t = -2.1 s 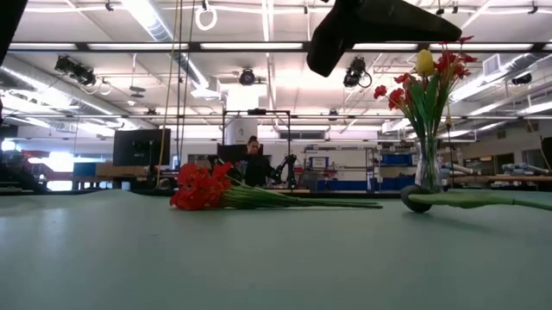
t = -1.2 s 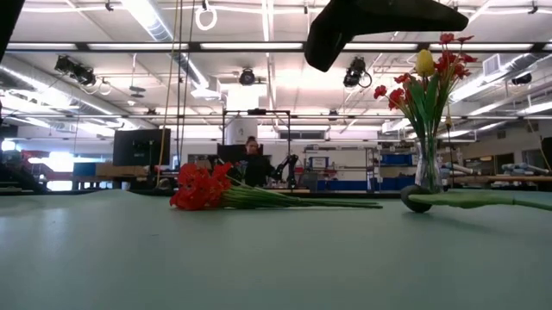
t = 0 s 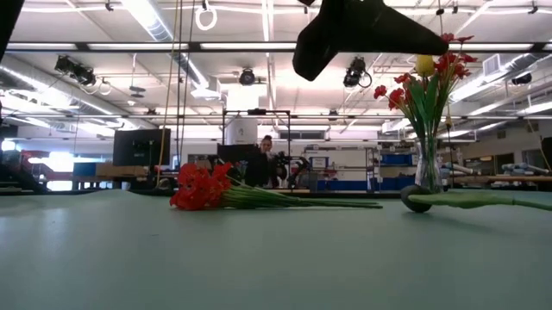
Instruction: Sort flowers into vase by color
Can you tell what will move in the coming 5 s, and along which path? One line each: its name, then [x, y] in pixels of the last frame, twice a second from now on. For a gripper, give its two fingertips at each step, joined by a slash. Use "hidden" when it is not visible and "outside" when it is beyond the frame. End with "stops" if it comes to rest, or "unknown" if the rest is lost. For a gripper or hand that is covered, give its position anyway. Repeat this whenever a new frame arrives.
yellow glass vase: hidden hidden [489, 185] [469, 186] [496, 186] [517, 187] [515, 180] [514, 164] [543, 160] hidden hidden
robot's left gripper: [446, 49]/outside [433, 69]/[476, 27] [421, 88]/[457, 55] [349, 106]/[369, 88] [328, 116]/[339, 102] [326, 118]/[337, 104] [326, 121]/[337, 109] [325, 123]/[337, 111] [322, 124]/[338, 112] [321, 123]/[341, 109] [320, 122]/[344, 104]
robot's right gripper: outside outside outside [482, 126]/[519, 129] [441, 162]/[486, 169] [474, 197]/[518, 195] [482, 196]/[519, 195] [457, 137]/[473, 145] [549, 126]/[528, 141] outside outside

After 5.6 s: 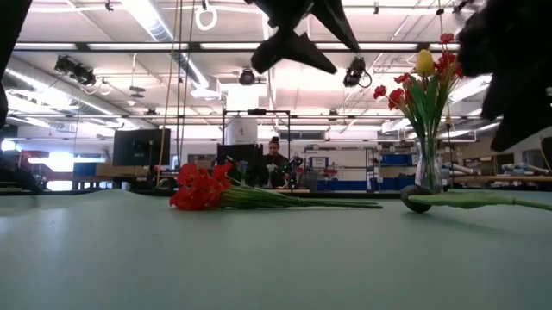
dark tulip: [470, 200] [470, 200] [452, 170] [424, 125] hidden hidden hidden hidden hidden hidden hidden
robot's left gripper: [336, 72]/[357, 51] [298, 60]/[312, 45] [275, 67]/[288, 53] outside outside outside outside outside outside outside outside
robot's right gripper: [486, 119]/[497, 150] [444, 181]/[467, 202] [434, 202]/[443, 211] outside outside outside outside outside outside outside outside

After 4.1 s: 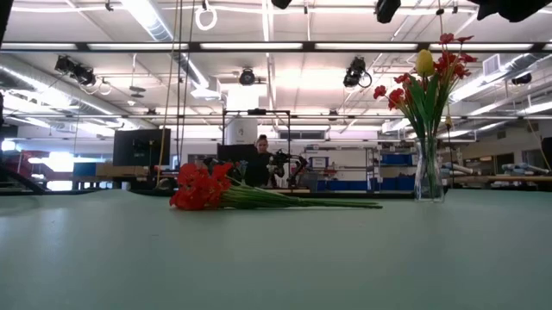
dark tulip: hidden hidden hidden [386, 41] [472, 41] hidden hidden hidden hidden hidden [528, 6]
robot's left gripper: outside outside outside [282, 34]/outside [283, 29]/outside [279, 31]/outside [287, 44]/[320, 12] [287, 50]/[319, 21] [287, 50]/[319, 22] [282, 54]/[313, 29] [269, 41]/[297, 12]

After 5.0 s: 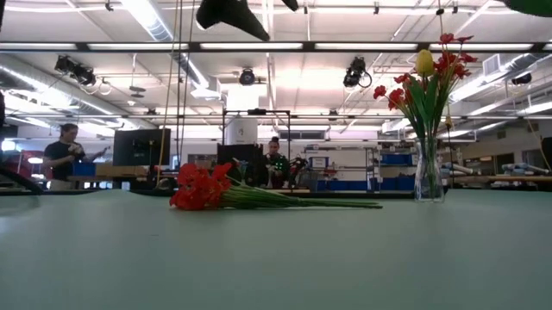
red flower bunch: [257, 190] [257, 190] [257, 190] [257, 190] [257, 190] [259, 189] [257, 97] hidden hidden hidden hidden
robot's left gripper: [269, 41]/[297, 12] [226, 15]/outside [198, 20]/outside [163, 29]/[172, 16] [147, 30]/[158, 15] [135, 19]/outside [139, 14]/outside [172, 7]/outside [207, 31]/[231, 8] [218, 31]/[248, 2] [219, 30]/[250, 0]
robot's right gripper: outside outside outside/[350, 2] [288, 96]/[293, 103] [262, 164]/[264, 166] [244, 204]/[247, 202] [238, 111]/[239, 112] outside outside outside outside

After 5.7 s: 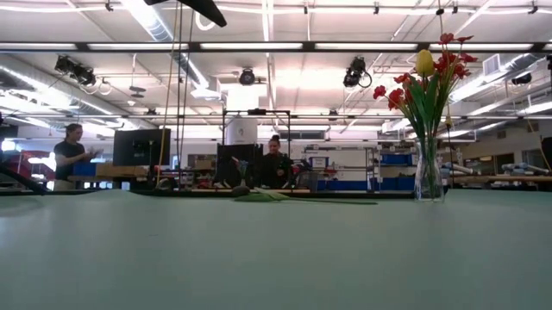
robot's left gripper: [224, 26]/outside [225, 26]/outside [225, 25]/outside [223, 27]/outside [167, 42]/[209, 19] [46, 103]/[120, 101] outside/[23, 211] outside outside outside outside

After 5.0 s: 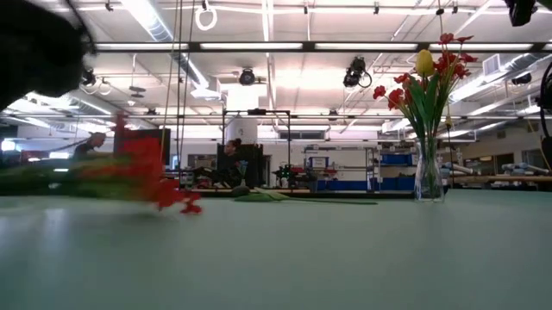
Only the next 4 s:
red flower bunch: [99, 174] [175, 114] [250, 55] [296, 19] hidden [325, 15] [362, 22] [487, 22] hidden
robot's left gripper: outside [229, 39]/[230, 37] outside outside outside outside outside [312, 18]/outside outside

